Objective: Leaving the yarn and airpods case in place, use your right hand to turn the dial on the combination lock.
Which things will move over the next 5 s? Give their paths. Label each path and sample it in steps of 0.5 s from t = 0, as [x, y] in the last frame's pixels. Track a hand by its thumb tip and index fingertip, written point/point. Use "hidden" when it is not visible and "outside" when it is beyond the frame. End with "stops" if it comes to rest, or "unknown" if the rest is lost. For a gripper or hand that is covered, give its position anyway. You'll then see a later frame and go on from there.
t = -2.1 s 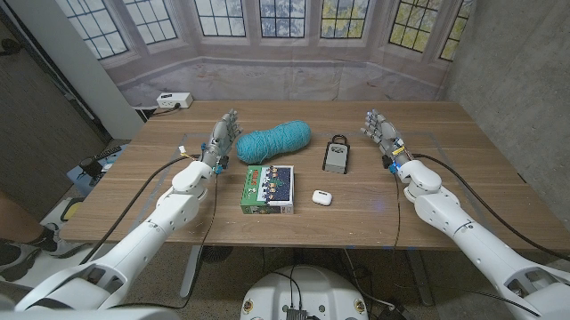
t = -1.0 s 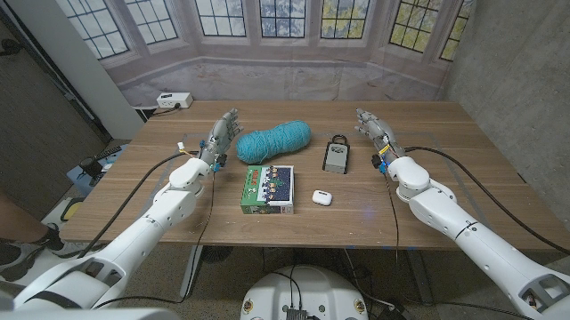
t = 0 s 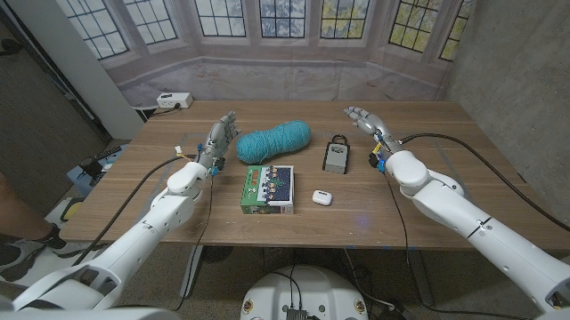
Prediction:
right robot hand: [353, 124]/[346, 109] [339, 119]/[344, 111] [331, 119]/[341, 111] [329, 123]/[339, 112] [328, 129]/[337, 115] [326, 135]/[334, 121] [324, 140]/[335, 127] [322, 145]/[334, 136] [321, 145]/[334, 138] stops

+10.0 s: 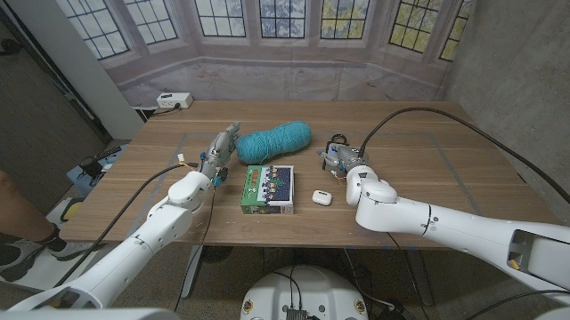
right robot hand: [318, 152]/[332, 149] [318, 153]/[334, 151] [317, 152]/[332, 149] [315, 149]/[330, 146] [315, 147]/[330, 140] [314, 147]/[330, 137] [315, 148]/[330, 138] [315, 150]/[330, 140] [316, 151]/[330, 145] stops

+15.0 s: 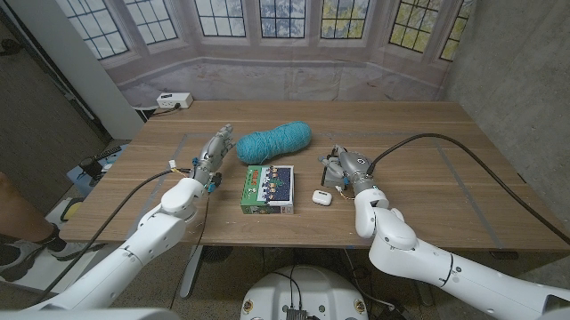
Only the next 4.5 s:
right robot hand: [319, 158]/[334, 151] [317, 159]/[331, 154] [316, 161]/[330, 156] [316, 163]/[329, 158] [316, 165]/[329, 159] [316, 166]/[329, 159] [315, 164]/[329, 156] [313, 159]/[329, 149] [313, 155]/[329, 142] [312, 150]/[328, 137]

